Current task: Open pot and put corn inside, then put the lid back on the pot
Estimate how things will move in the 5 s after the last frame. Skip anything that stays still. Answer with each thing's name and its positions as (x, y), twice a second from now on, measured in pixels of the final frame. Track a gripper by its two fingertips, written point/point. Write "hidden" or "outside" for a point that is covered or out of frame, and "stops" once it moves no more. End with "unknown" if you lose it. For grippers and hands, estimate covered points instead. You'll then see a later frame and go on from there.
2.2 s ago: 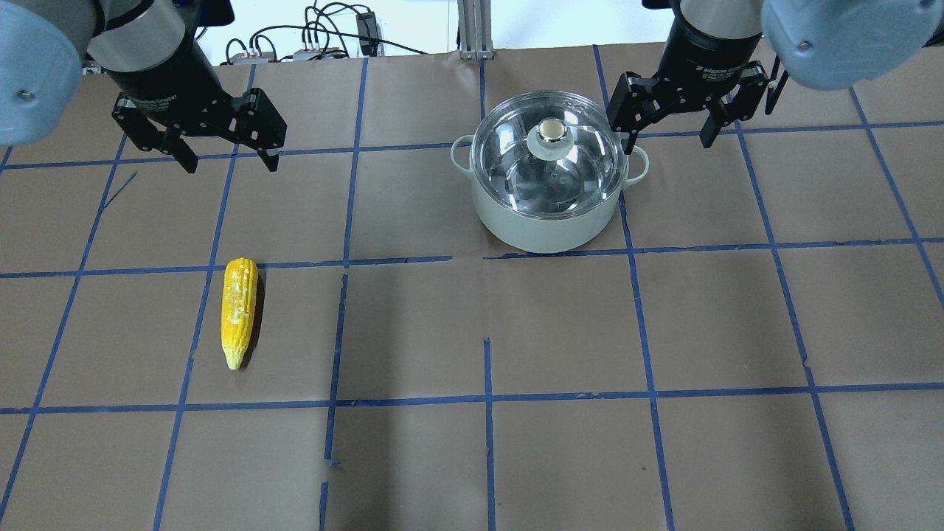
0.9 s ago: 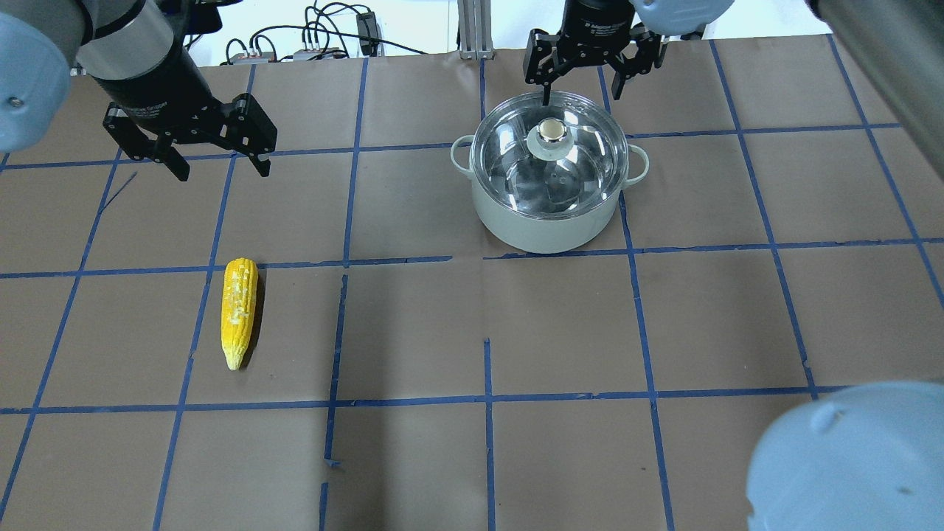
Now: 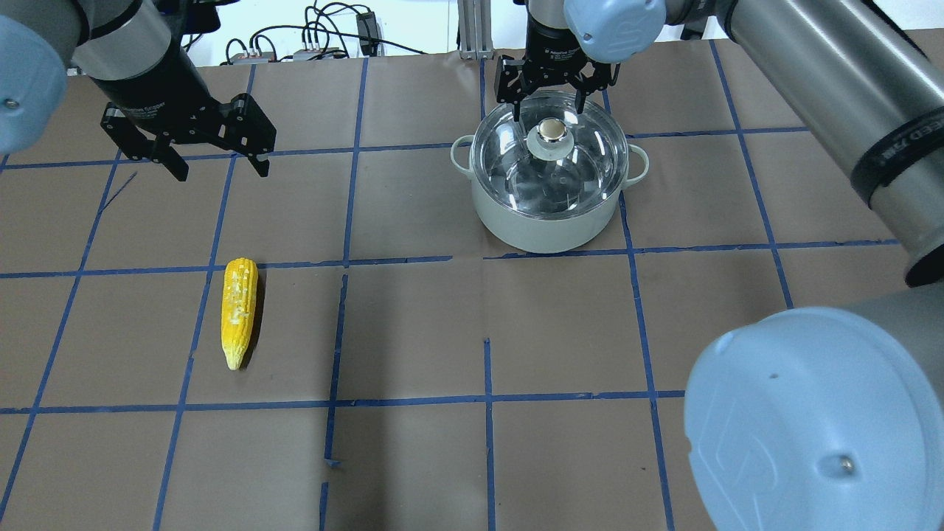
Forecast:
glass pot lid: (549, 152) (549, 152) (550, 151) (557, 141) (576, 128) (647, 118) (708, 129) (711, 137) stops
yellow corn cob: (239, 311) (239, 311) (239, 311) (239, 311) (239, 311) (239, 311) (239, 311) (239, 311) (242, 308) (260, 288) (304, 238)
robot's left gripper: (189, 174)/(263, 170) (189, 174)/(263, 170) (189, 174)/(263, 170) (188, 174)/(263, 170) (188, 174)/(262, 170) (171, 204)/(241, 200) (174, 258)/(231, 254) (206, 279)/(255, 280) (219, 292)/(260, 292) (234, 279)/(257, 278) (288, 222)/(312, 221)
robot's right gripper: (518, 117)/(576, 111) (521, 130)/(578, 123) (527, 132)/(569, 127) (535, 125)/(566, 122) (555, 99)/(588, 95) (642, 81)/(679, 75) (698, 101)/(735, 95) stops

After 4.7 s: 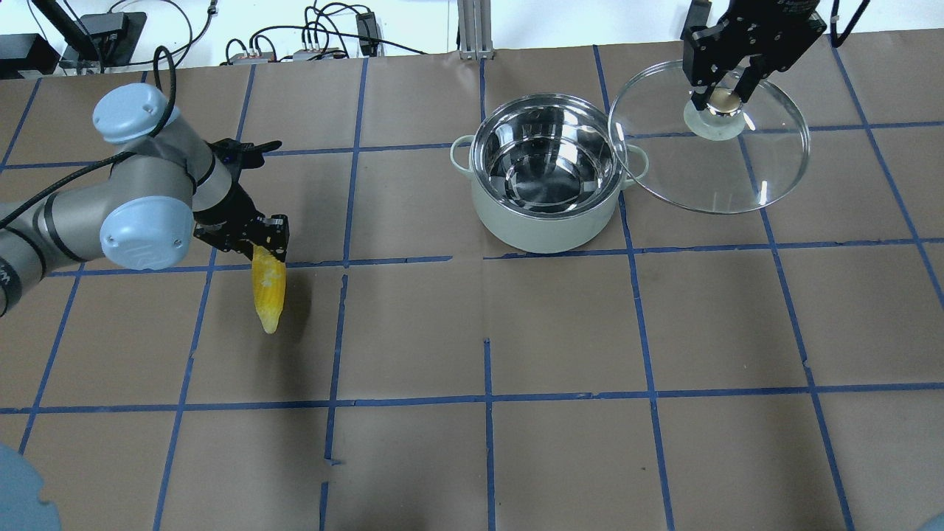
glass pot lid: (710, 137) (710, 137) (710, 137) (708, 137) (708, 137) (704, 137) (667, 124) (597, 116) (557, 131) (550, 142) (549, 150)
yellow corn cob: (268, 279) (336, 200) (446, 142) (518, 126) (528, 140) (547, 168) stops
robot's left gripper: (256, 258)/(279, 257) (323, 176)/(348, 176) (441, 102)/(457, 101) (504, 95)/(520, 93) (501, 110)/(529, 109) (463, 96)/(518, 92) (371, 79)/(430, 79) (249, 111)/(314, 117) (166, 142)/(238, 149) (171, 165)/(244, 170) (180, 161)/(250, 166)
robot's right gripper: (698, 106)/(735, 100) (697, 106)/(734, 100) (697, 106)/(734, 101) (697, 107)/(733, 102) (696, 108)/(733, 102) (695, 107)/(732, 101) (661, 93)/(698, 89) (574, 84)/(608, 78) (536, 105)/(568, 98) (536, 121)/(566, 114) (534, 127)/(563, 120)

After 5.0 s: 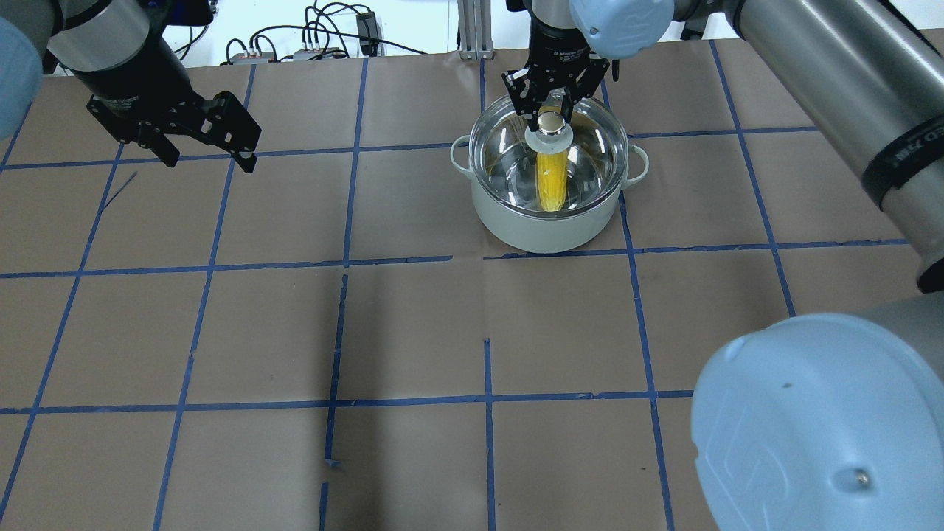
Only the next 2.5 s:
robot's right gripper: (534, 127)/(563, 120) (535, 133)/(564, 126) (530, 123)/(568, 113) (526, 113)/(582, 99) (603, 102)/(665, 86) (651, 129)/(716, 116)

